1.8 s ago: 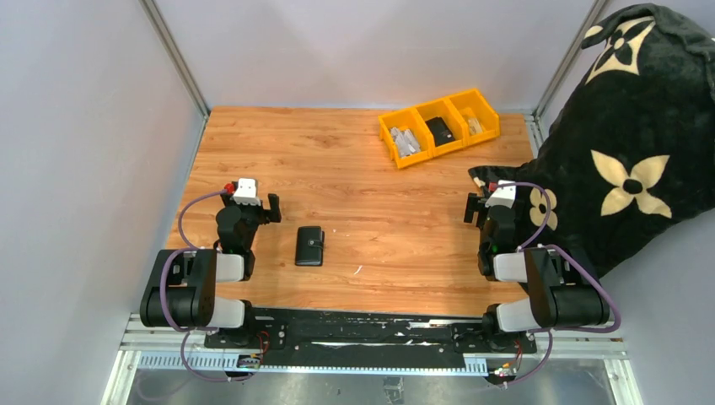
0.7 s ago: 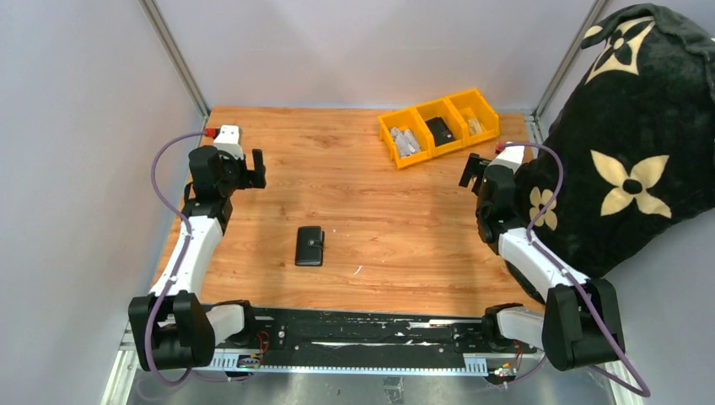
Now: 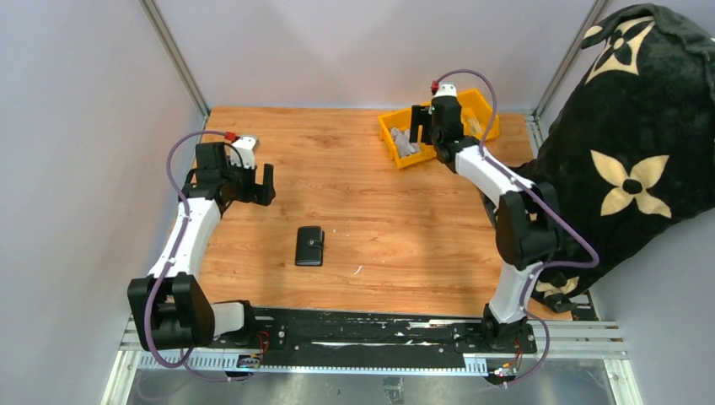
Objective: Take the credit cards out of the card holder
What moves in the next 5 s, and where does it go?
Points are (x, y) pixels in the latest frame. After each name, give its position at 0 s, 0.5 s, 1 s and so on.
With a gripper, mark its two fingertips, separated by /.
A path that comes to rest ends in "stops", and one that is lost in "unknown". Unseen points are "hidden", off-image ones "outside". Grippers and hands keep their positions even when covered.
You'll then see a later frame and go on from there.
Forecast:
yellow three-compartment bin: (438, 128) (439, 128) (425, 131) (392, 145) (379, 165) (387, 172) stops
robot's left gripper: (244, 185)/(274, 192) (250, 184)/(279, 193) (252, 187)/(280, 196) (247, 187)/(276, 196) (244, 189)/(273, 200) (241, 193)/(270, 206) (229, 186)/(261, 196) (228, 182)/(260, 190) (231, 181)/(263, 189) (237, 183)/(268, 189) (260, 180)/(286, 177)
robot's right gripper: (414, 129)/(440, 129) (417, 138)/(432, 136) (412, 137)/(419, 137) (363, 156)/(370, 154) (357, 174)/(364, 175) (343, 182)/(371, 181) (286, 239)/(312, 225) (299, 247)/(325, 232) (307, 260)/(332, 243) (312, 258)/(330, 246) (303, 229)/(322, 218)

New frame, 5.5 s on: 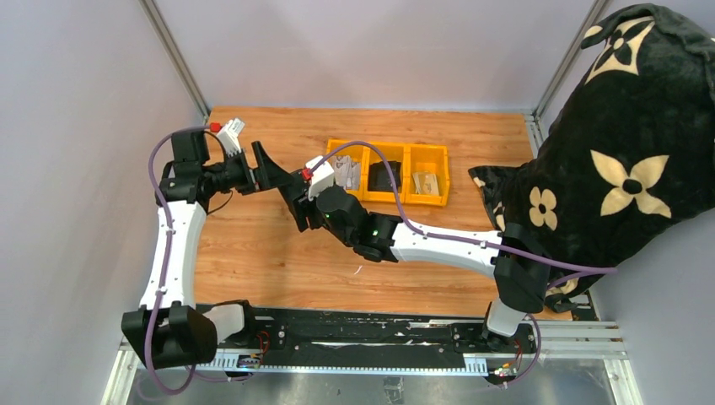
robot's right gripper: (291, 206)/(311, 194) (285, 205)/(305, 192) (285, 205)/(304, 192) (313, 176)/(329, 169) (289, 190)/(306, 178) (289, 188)/(302, 178) (292, 182)/(295, 180) (317, 165)/(317, 165) (323, 188)/(345, 180) (310, 189)/(323, 186) (306, 175)/(310, 176)

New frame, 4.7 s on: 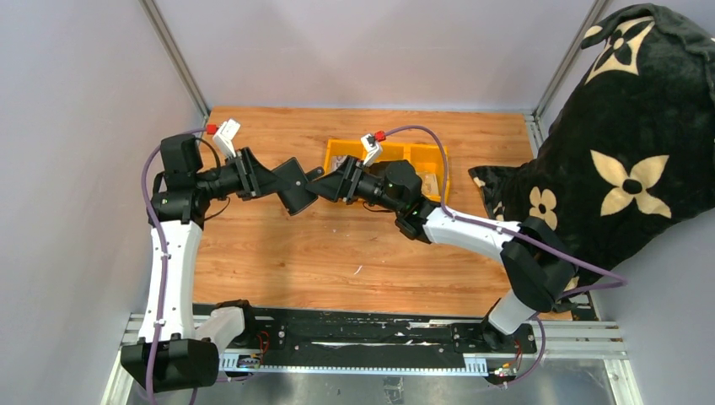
black card holder: (294, 186) (294, 184) (294, 182) (294, 181) (295, 183) (306, 191) (321, 201) (322, 212) (310, 224) (303, 235) (303, 234)
robot's left gripper: (285, 183)/(290, 182) (285, 180)/(290, 180) (285, 177)/(289, 177) (285, 177)/(289, 177) (285, 175)/(289, 175) (286, 187)/(295, 185) (279, 191)/(291, 201) (275, 189)/(294, 213) (292, 213)/(301, 232) (297, 224)/(300, 233) (297, 225)/(297, 227)
robot's right gripper: (306, 185)/(317, 185) (307, 173)/(309, 174) (314, 172)/(319, 174) (310, 165)/(314, 167) (309, 165)/(309, 165) (311, 173)/(311, 173) (315, 190)/(315, 190) (311, 197)/(311, 197) (290, 210)/(290, 210) (290, 210)/(290, 210) (301, 215)/(303, 194)

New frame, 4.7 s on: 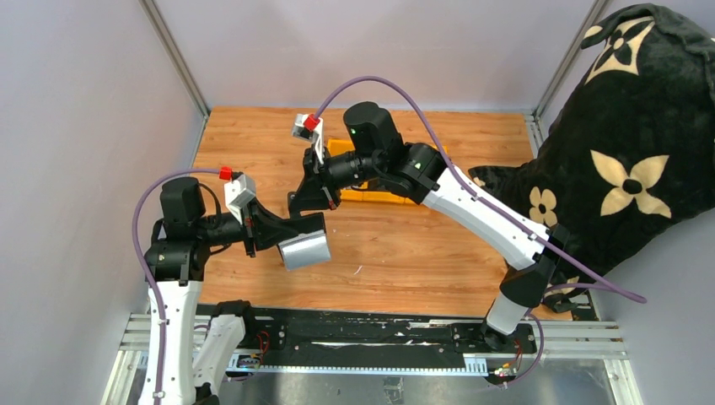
black card holder: (303, 238) (303, 232) (303, 225) (300, 227) (296, 210) (295, 202) (296, 192) (296, 191) (296, 197) (302, 209) (313, 223)
gold credit card: hidden hidden hidden hidden hidden hidden hidden hidden hidden (292, 200) (295, 219)
robot's left gripper: (298, 229)/(299, 230) (297, 222)/(297, 223) (296, 217)/(299, 227) (297, 222)/(298, 224) (295, 202)/(296, 202) (296, 192)/(296, 193) (295, 183)/(295, 183) (294, 185)/(294, 185) (295, 191)/(295, 191) (275, 167)/(289, 178) (287, 193)/(299, 208)
robot's right gripper: (289, 208)/(289, 208) (312, 224)/(313, 204) (305, 218)/(305, 218) (304, 213)/(304, 213) (318, 234)/(313, 223) (317, 247)/(312, 232) (318, 231)/(318, 222) (314, 214)/(318, 202) (301, 199)/(301, 193) (306, 201)/(305, 199) (309, 211)/(309, 209)

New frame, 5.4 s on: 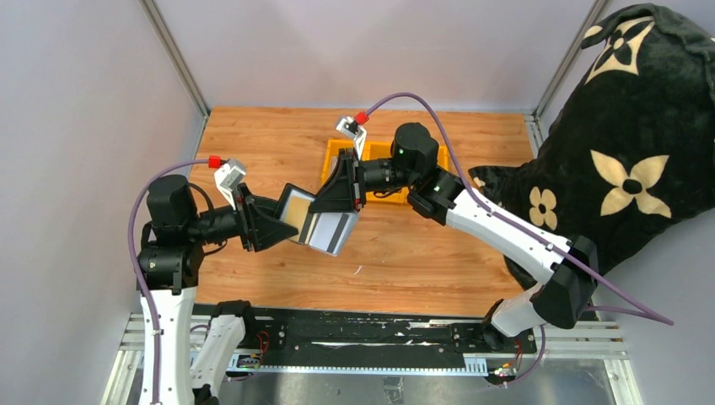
black card holder: (316, 219) (316, 218) (313, 223) (314, 223) (310, 219) (303, 211) (293, 198) (290, 194) (289, 194) (286, 189) (284, 188)
gold credit card: (297, 216) (302, 213) (304, 210) (303, 211) (299, 209) (293, 203) (286, 192) (285, 189) (284, 188) (280, 184) (278, 181)
robot's left gripper: (293, 219)/(298, 228) (296, 222)/(297, 222) (296, 215)/(297, 215) (293, 201)/(300, 209) (298, 202)/(301, 204) (298, 198)/(298, 199) (289, 182)/(289, 182) (288, 181)/(289, 181) (287, 180)/(288, 179) (282, 173)/(283, 172) (283, 175)/(284, 175)
robot's right gripper: (309, 209)/(309, 205) (314, 217)/(313, 209) (322, 235)/(320, 228) (323, 235)/(322, 231) (316, 233)/(316, 229) (315, 228)/(314, 220) (330, 188)/(334, 178) (303, 199)/(305, 196) (296, 197)/(298, 197) (291, 189)/(290, 190) (291, 191)/(290, 191)

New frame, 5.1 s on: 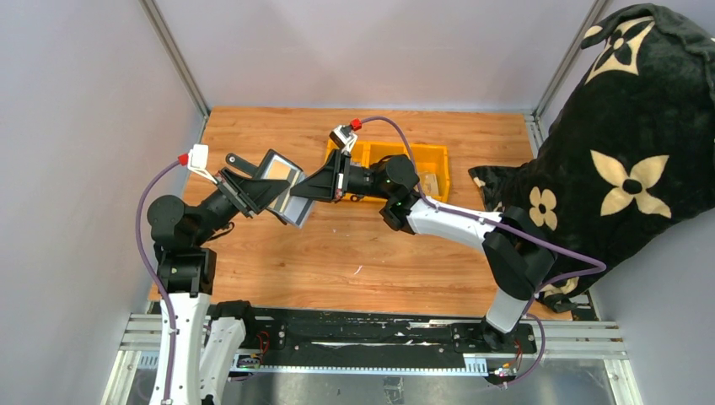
gold credit card: (277, 181) (284, 189) (286, 190) (284, 189) (283, 187) (282, 186) (286, 190) (288, 193) (287, 192) (312, 189) (376, 172)
robot's right gripper: (290, 191)/(290, 191) (297, 200)/(297, 200) (302, 202)/(302, 202) (300, 204)/(299, 206) (291, 199)/(290, 201) (287, 199)/(287, 199) (292, 207)/(292, 207) (294, 209)/(292, 211) (290, 205)/(290, 205) (302, 214)/(302, 214) (363, 182)/(363, 182)

